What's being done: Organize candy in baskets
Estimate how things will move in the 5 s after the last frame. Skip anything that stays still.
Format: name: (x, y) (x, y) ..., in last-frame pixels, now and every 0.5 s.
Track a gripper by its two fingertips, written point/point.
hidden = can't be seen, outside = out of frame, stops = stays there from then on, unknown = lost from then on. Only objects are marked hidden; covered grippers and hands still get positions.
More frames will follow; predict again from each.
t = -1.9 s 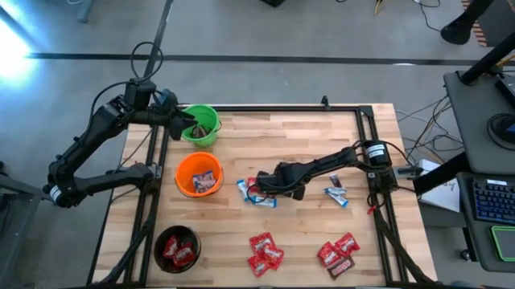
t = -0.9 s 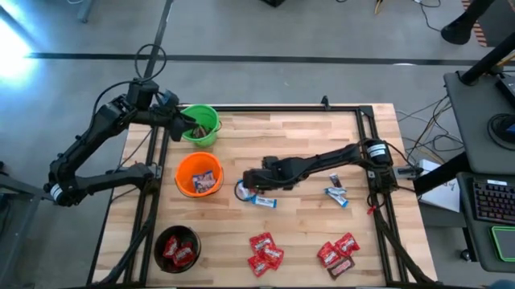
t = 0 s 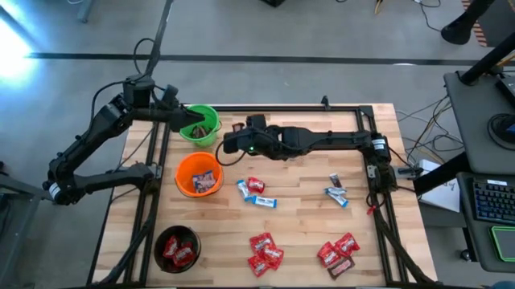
brown candy bar: (238, 129) (224, 128) (223, 128) (221, 127) (220, 128) (220, 130) (220, 131) (220, 131) (215, 128) (202, 118) (194, 112)
robot's left gripper: (204, 117)/(205, 119) (212, 123)/(212, 126) (215, 126)/(216, 129) (216, 128)/(216, 131) (219, 129)/(219, 132) (224, 131)/(224, 132) (224, 131)/(224, 132) (223, 132)/(223, 132) (221, 125)/(221, 125) (209, 109)/(209, 109) (196, 101)/(196, 101)
robot's right gripper: (235, 133)/(239, 133) (219, 131)/(223, 130) (219, 132)/(222, 131) (216, 130)/(219, 129) (215, 133)/(219, 132) (215, 133)/(218, 132) (214, 133)/(218, 132) (214, 134)/(221, 132) (215, 134)/(225, 130) (221, 134)/(232, 128) (247, 128)/(259, 125)

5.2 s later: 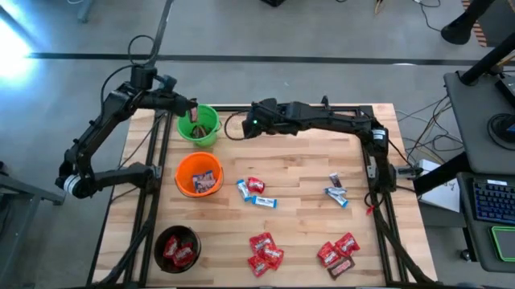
brown candy bar: (193, 113) (194, 116) (194, 118) (206, 128) stops
robot's left gripper: (196, 104)/(196, 104) (198, 106)/(198, 106) (194, 106)/(196, 107) (196, 109)/(200, 111) (199, 117)/(200, 118) (193, 117)/(194, 119) (186, 120)/(186, 122) (178, 122)/(178, 124) stops
robot's right gripper: (256, 126)/(268, 123) (258, 127)/(270, 124) (262, 125)/(273, 123) (259, 132)/(271, 130) (261, 169)/(271, 161) (266, 191)/(278, 186) (276, 203)/(280, 192) (268, 205)/(274, 195) (264, 203)/(272, 195) (266, 206)/(272, 197) (269, 206)/(274, 199)

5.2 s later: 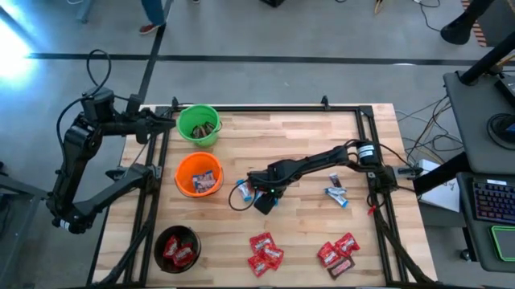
blue and white candy bar: (266, 199) (265, 202) (260, 204) (243, 199) (219, 182) (208, 170) (206, 165) (206, 171) (206, 180) stops
robot's left gripper: (176, 122)/(177, 125) (176, 122)/(177, 125) (176, 122)/(177, 125) (176, 122)/(177, 125) (176, 122)/(177, 125) (177, 117)/(178, 121) (180, 115)/(182, 119) (177, 112)/(180, 115) (175, 114)/(177, 118) (171, 118)/(173, 122) (167, 121)/(168, 125)
robot's right gripper: (270, 205)/(273, 200) (271, 205)/(274, 202) (261, 209)/(264, 205) (247, 209)/(250, 205) (222, 188)/(225, 184) (206, 180)/(209, 177) (205, 170)/(208, 168) (204, 172)/(209, 169) (223, 172)/(229, 168) (250, 185)/(255, 178) (260, 188)/(258, 179)

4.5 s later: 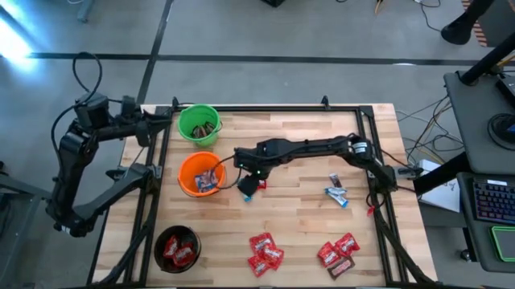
red candy packet: (257, 183) (257, 183) (257, 183) hidden hidden (239, 167) (221, 159) (217, 152) (216, 136) (218, 123) (219, 120)
robot's left gripper: (171, 118)/(173, 122) (167, 121)/(168, 125) (166, 122)/(167, 126) (166, 122)/(167, 126) (166, 123)/(167, 126) (166, 128)/(167, 131) (163, 134)/(163, 136) (168, 123)/(167, 125) (180, 111)/(179, 114) (196, 115)/(195, 117) (208, 116)/(207, 119)
robot's right gripper: (250, 185)/(255, 178) (260, 188)/(258, 179) (262, 188)/(261, 179) (262, 190)/(263, 184) (261, 184)/(261, 184) (240, 173)/(240, 172) (216, 162)/(216, 162) (213, 154)/(213, 153) (215, 140)/(215, 140) (218, 127)/(218, 127) (216, 126)/(216, 126)

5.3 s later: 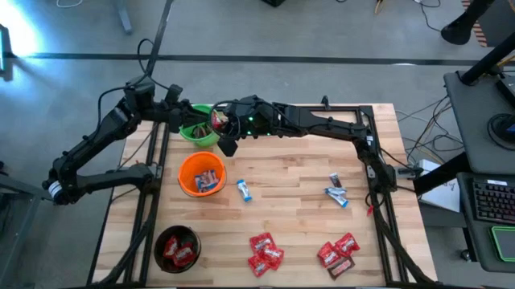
red candy packet: (219, 120) (226, 121) (232, 122) (235, 124) (237, 125) (238, 126) (239, 126) (239, 127) (238, 128) (230, 128) (217, 128)
robot's left gripper: (210, 117)/(209, 119) (215, 118)/(214, 121) (226, 122)/(225, 124) (231, 122)/(230, 123) (234, 130)/(235, 130) (237, 132)/(238, 131) (238, 130)/(238, 130) (238, 130)/(238, 130) (237, 131)/(237, 131) (233, 128)/(233, 128) (214, 126)/(214, 126)
robot's right gripper: (218, 127)/(218, 127) (231, 131)/(231, 131) (232, 129)/(232, 129) (235, 130)/(236, 130) (240, 131)/(240, 131) (242, 132)/(242, 131) (240, 133)/(240, 133) (240, 133)/(240, 133) (239, 136)/(241, 131) (238, 138)/(243, 128) (243, 139)/(249, 129)

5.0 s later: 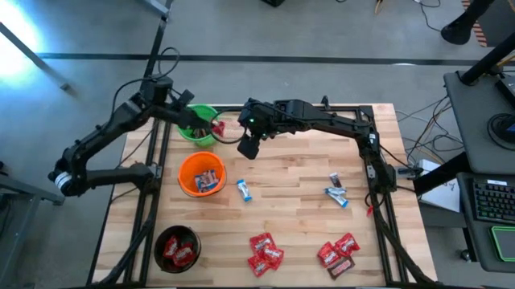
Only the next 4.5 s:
red candy packet: (217, 128) (204, 134) (177, 157) (189, 157) (199, 167) (211, 183) (209, 209) (200, 228) (183, 236) (168, 232)
robot's left gripper: (214, 126)/(214, 126) (203, 134)/(203, 134) (176, 158)/(176, 158) (186, 159)/(186, 159) (194, 165)/(194, 165) (207, 182)/(207, 182) (205, 208)/(205, 208) (197, 230)/(197, 230) (180, 240)/(180, 240) (166, 233)/(166, 233)
robot's right gripper: (243, 139)/(249, 129) (246, 138)/(252, 129) (253, 146)/(260, 137) (250, 159)/(257, 149) (250, 157)/(258, 148) (259, 158)/(266, 148) (269, 161)/(275, 151) stops

